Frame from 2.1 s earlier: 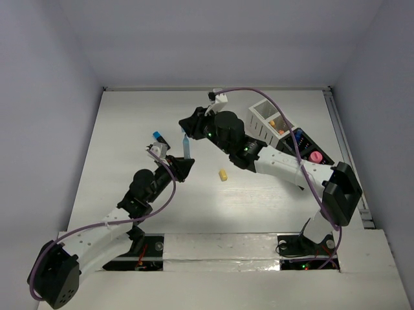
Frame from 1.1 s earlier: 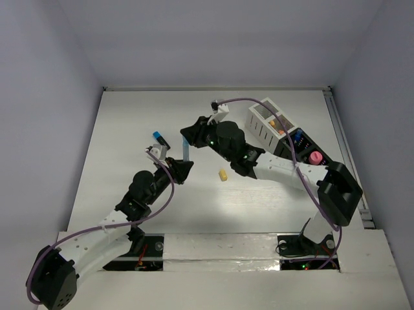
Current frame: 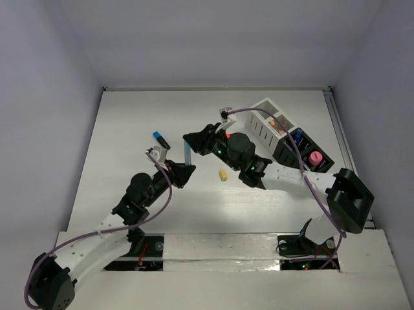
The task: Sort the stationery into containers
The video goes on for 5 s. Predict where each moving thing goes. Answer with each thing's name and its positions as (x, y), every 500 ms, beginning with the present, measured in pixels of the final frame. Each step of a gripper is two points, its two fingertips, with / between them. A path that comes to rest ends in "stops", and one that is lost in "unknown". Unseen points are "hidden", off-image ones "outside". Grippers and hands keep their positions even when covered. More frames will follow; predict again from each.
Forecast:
light blue highlighter: (188, 156) (191, 160) (192, 167) (193, 175) (198, 166) (256, 114) (280, 119) (283, 128) hidden (279, 125) (279, 125)
light blue cap: (186, 143) (190, 147) (191, 156) (191, 164) (198, 153) (259, 105) hidden hidden hidden (280, 121) (280, 121)
left gripper: (184, 163)/(196, 166) (187, 167)/(198, 170) (188, 174)/(199, 177) (188, 180)/(199, 184) (189, 163)/(199, 168) (183, 155)/(199, 163) (183, 156)/(198, 164) (182, 156)/(198, 164) (182, 156)/(197, 163) (178, 156)/(193, 161) (155, 156)/(168, 155)
right gripper: (183, 136)/(190, 141) (187, 141)/(194, 147) (188, 149)/(195, 154) (187, 159)/(194, 163) (195, 147)/(201, 152) (259, 98)/(263, 105) (280, 107)/(286, 112) (283, 121)/(288, 125) (259, 128)/(268, 133) (223, 163)/(231, 169) (177, 168)/(184, 174)

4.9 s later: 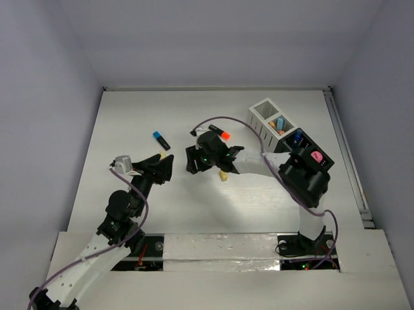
yellow highlighter: (164, 160) hidden (166, 158) (182, 142) (187, 143) (185, 146) (183, 150) (181, 152) (180, 154) (182, 152) (185, 153)
left gripper: (160, 154)/(173, 155) (144, 160)/(157, 156) (147, 160)/(159, 156) (169, 159)/(179, 159) (180, 160)/(191, 162) stops
right gripper: (187, 169)/(193, 174) (157, 165)/(165, 173) (166, 162)/(174, 172) (179, 146)/(187, 152) (184, 146)/(191, 152) (182, 150)/(189, 154) (180, 153)/(187, 157) (179, 155)/(186, 160) (179, 158)/(186, 162) (195, 164)/(209, 174) (213, 183)/(222, 188)

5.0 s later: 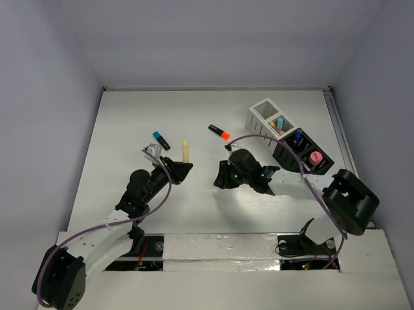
yellow cap: hidden (223, 171) (222, 169) (222, 165) (222, 165) (221, 165) (214, 155) (203, 140) (190, 129) (183, 131) (184, 130)
right gripper: (214, 184)/(223, 189) (217, 179)/(225, 183) (219, 171)/(226, 176) (215, 165)/(225, 169) (218, 164)/(226, 166) (217, 165)/(225, 165) (209, 155)/(217, 156) (198, 137)/(206, 141) (186, 123)/(194, 130) (179, 125)/(187, 132) (179, 125)/(187, 132)

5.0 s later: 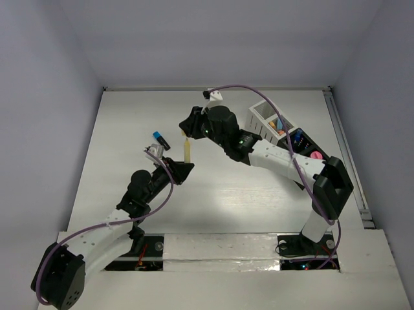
yellow highlighter: (187, 152) (186, 152) (184, 153) (183, 155) (183, 159) (187, 169) (186, 177) (185, 183) (207, 163) (232, 141) (256, 120)
yellow cap: (184, 130) (184, 134) (182, 140) (181, 142) (181, 146) (186, 156) (185, 165) (184, 171) (208, 153) (234, 131) (259, 111)
left gripper: (184, 161)/(194, 164) (183, 161)/(193, 164) (181, 162)/(191, 165) (180, 164)/(191, 166) (181, 167)/(191, 170) (184, 176)/(193, 179) (183, 185)/(192, 188) (182, 189)/(191, 194) (181, 180)/(193, 185) (181, 170)/(195, 176) (180, 161)/(197, 167)
right gripper: (179, 125)/(187, 132) (179, 127)/(187, 135) (177, 134)/(184, 141) (177, 136)/(184, 143) (177, 140)/(185, 147) (182, 150)/(189, 158) (182, 160)/(189, 167) (181, 165)/(188, 172) (205, 148)/(212, 154) (233, 127)/(239, 134) (258, 109)/(264, 115)

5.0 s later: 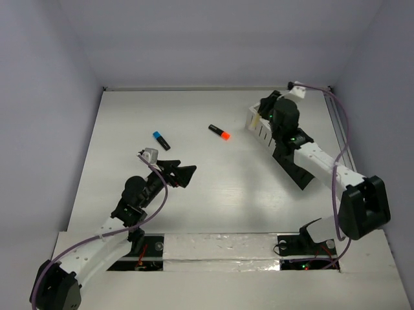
yellow highlighter: (256, 120) (263, 123) (271, 126) (278, 129) (283, 128) (287, 126) (290, 125) (290, 125) (290, 125) (290, 125) hidden
yellow cap: (259, 111) hidden hidden hidden hidden hidden (298, 123) (298, 123) hidden hidden hidden
black marker with orange cap: (219, 132) (219, 132) (219, 132) (219, 132) (219, 132) (219, 132) (218, 133) (216, 135) (245, 108) (264, 97) (264, 108)
right gripper: (258, 108)/(264, 114) (263, 113)/(269, 118) (267, 117)/(275, 122) (272, 121)/(280, 127) (251, 124)/(259, 126) (230, 127)/(239, 125) (215, 129)/(224, 126) (209, 130)/(217, 129) (239, 106)/(247, 107) (259, 95)/(267, 98) (259, 105)/(267, 108)

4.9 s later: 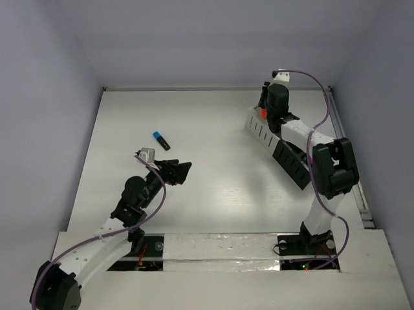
black marker with blue cap: (162, 141) (162, 141) (162, 141) hidden hidden hidden hidden (195, 144) (204, 141) (203, 140) (237, 116)
left gripper: (179, 160)/(191, 163) (177, 160)/(190, 161) (172, 160)/(187, 160) (166, 153)/(179, 151) (160, 145)/(171, 143) (165, 144)/(175, 143) (178, 148)/(187, 149) (191, 150)/(198, 153) (199, 150)/(207, 152) (199, 149)/(207, 151) (195, 154)/(207, 157)
right gripper: (259, 105)/(267, 108) (260, 105)/(268, 108) (258, 105)/(268, 108) (246, 109)/(258, 115) (233, 113)/(247, 122) (223, 118)/(238, 127) (214, 124)/(229, 131) (206, 129)/(221, 135) (199, 140)/(209, 143) (199, 140)/(207, 142) (233, 115)/(241, 119)

